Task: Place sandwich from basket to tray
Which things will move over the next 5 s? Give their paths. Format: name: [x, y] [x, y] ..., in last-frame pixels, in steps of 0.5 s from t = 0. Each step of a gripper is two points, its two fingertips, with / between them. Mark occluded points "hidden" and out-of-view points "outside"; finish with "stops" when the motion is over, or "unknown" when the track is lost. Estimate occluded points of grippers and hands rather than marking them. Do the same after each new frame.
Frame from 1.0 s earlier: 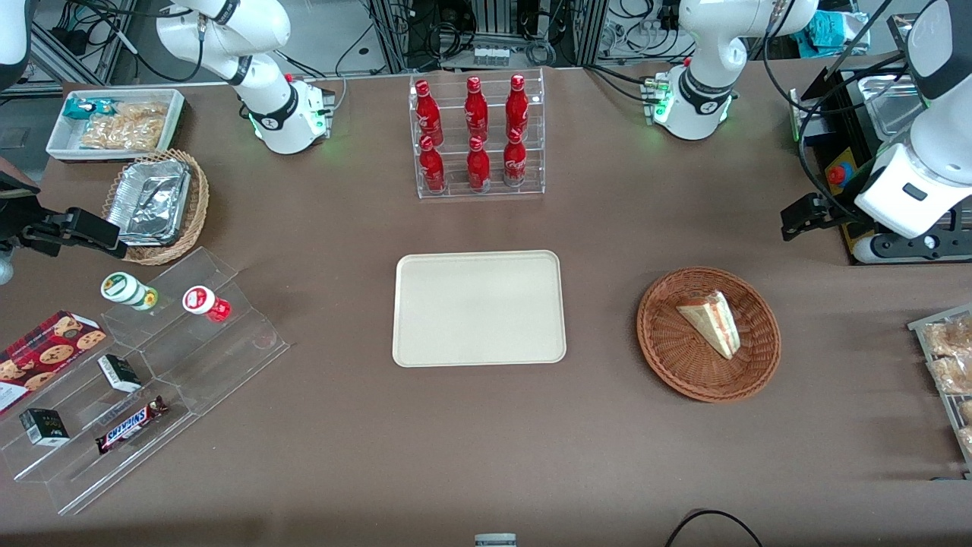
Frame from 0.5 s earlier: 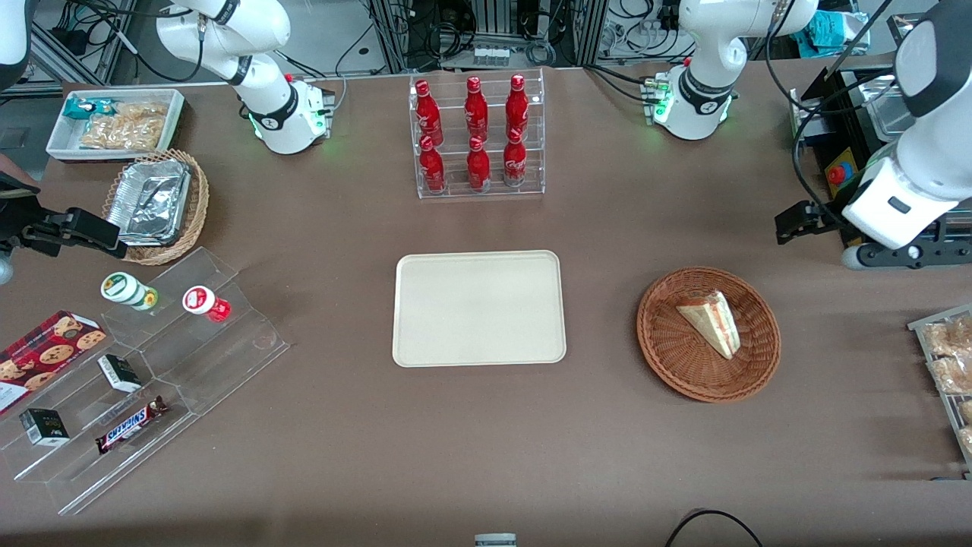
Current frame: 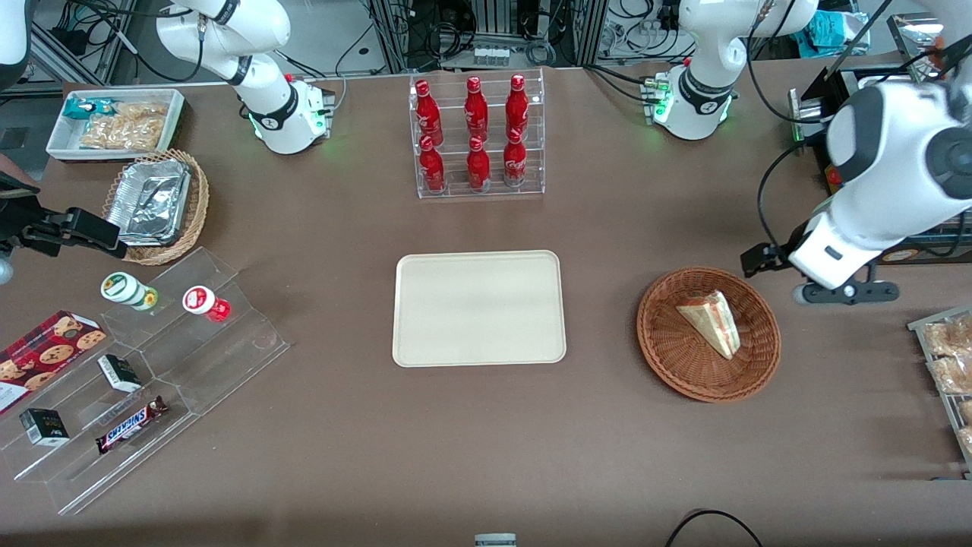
triangular sandwich: [711, 322] [711, 322] [711, 322] [711, 322] [712, 327] [679, 319] [599, 313] [517, 307] [486, 308] stops
gripper: [748, 273]/[799, 272] [719, 300]/[761, 292] [708, 317]/[734, 289] [704, 323]/[724, 293] [707, 320]/[714, 309] [680, 306]/[686, 302] [590, 303]/[596, 301] [511, 289]/[518, 288] [483, 290]/[489, 289] [471, 296]/[486, 293] [484, 291]/[526, 278]

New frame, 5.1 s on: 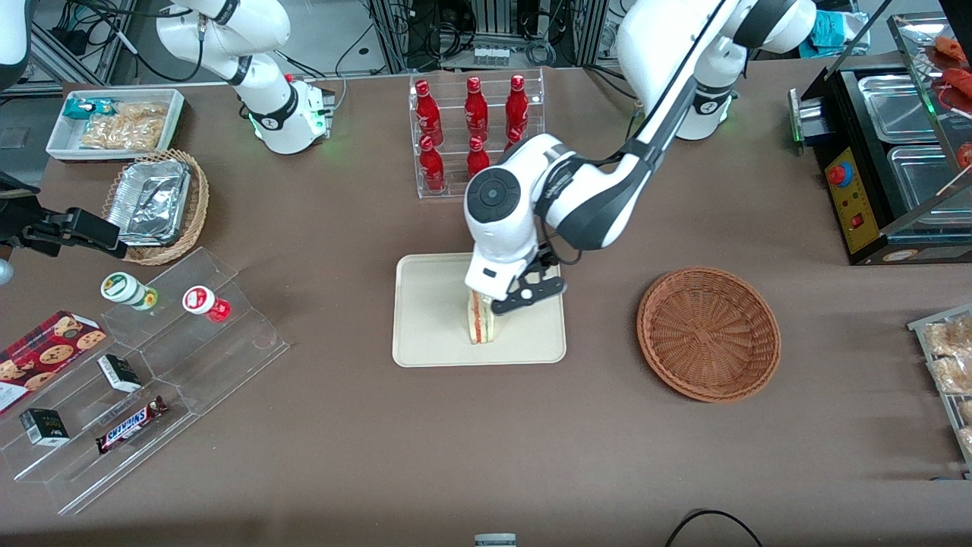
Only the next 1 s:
gripper: [500, 289]/[542, 273] [579, 301]/[622, 281] [649, 282]/[697, 267]

